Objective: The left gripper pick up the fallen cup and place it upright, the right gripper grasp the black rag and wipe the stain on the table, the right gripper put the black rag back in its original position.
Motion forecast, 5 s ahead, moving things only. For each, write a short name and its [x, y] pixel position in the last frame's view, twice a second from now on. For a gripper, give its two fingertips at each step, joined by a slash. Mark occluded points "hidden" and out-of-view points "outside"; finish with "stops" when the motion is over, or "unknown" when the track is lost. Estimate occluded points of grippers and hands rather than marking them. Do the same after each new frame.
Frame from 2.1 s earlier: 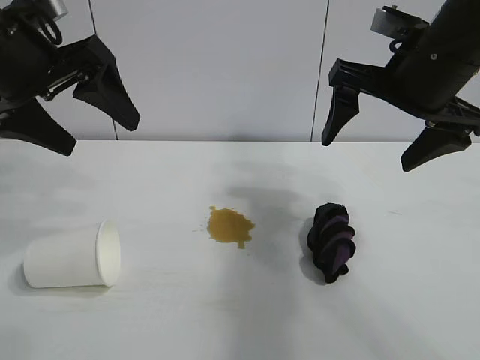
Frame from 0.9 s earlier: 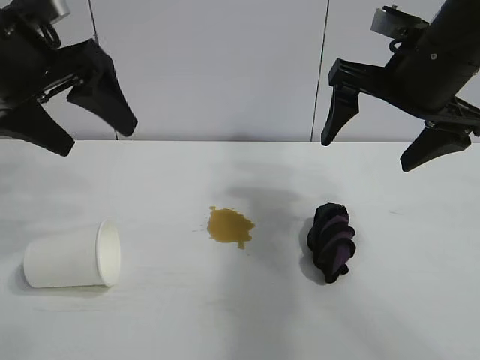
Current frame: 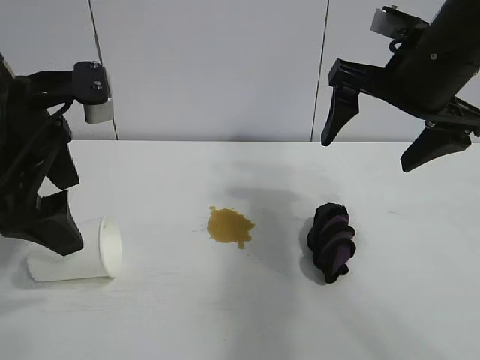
white paper cup: [75, 250] [76, 254] [84, 248] [105, 245] [128, 198] [125, 137] [131, 191] [116, 216] [110, 217] stops
robot's left gripper: [80, 214]/[82, 257] [93, 251]/[97, 293] [110, 258]/[110, 290] [126, 260]/[124, 287] [160, 197]/[160, 222] [143, 122]/[148, 133] [147, 194]/[151, 208] [145, 201]/[152, 224] [97, 140]/[122, 138] [73, 136]/[115, 121] [80, 157]/[125, 143]

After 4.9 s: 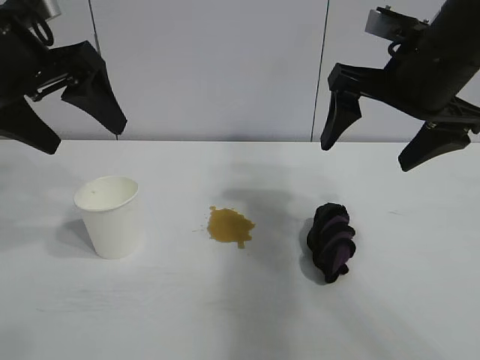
black and purple rag: [331, 241] [331, 241] [331, 241] [331, 241] [329, 234] [242, 187] [239, 221] [261, 220] [223, 236] [214, 226] [243, 210]
robot's left gripper: [80, 157]/[125, 143] [86, 155]/[131, 137] stops
robot's right gripper: [341, 156]/[389, 168] [333, 156]/[381, 171] [326, 197]/[372, 210] [319, 238]/[348, 244] [330, 235]/[336, 237] [240, 172]/[246, 173] [216, 224]/[222, 224] [274, 216]/[280, 216] [227, 226]/[233, 226] [202, 225]/[208, 225] [254, 206]/[260, 207]

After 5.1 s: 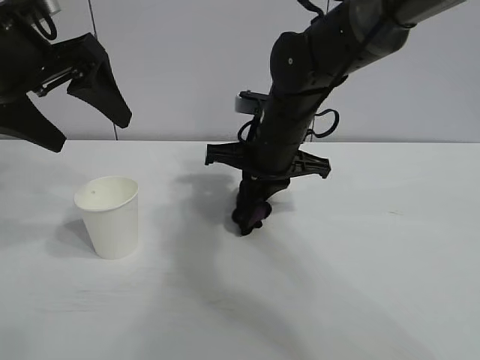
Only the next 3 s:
black and purple rag: [251, 207] [233, 220] [286, 212] [325, 221] [331, 242] stops
robot's right gripper: [247, 208]/[253, 208] [205, 223]/[211, 223] [288, 196]/[294, 196] [320, 198]/[352, 198] [352, 138]/[399, 146] [345, 160]/[391, 174] [345, 160]/[391, 174]

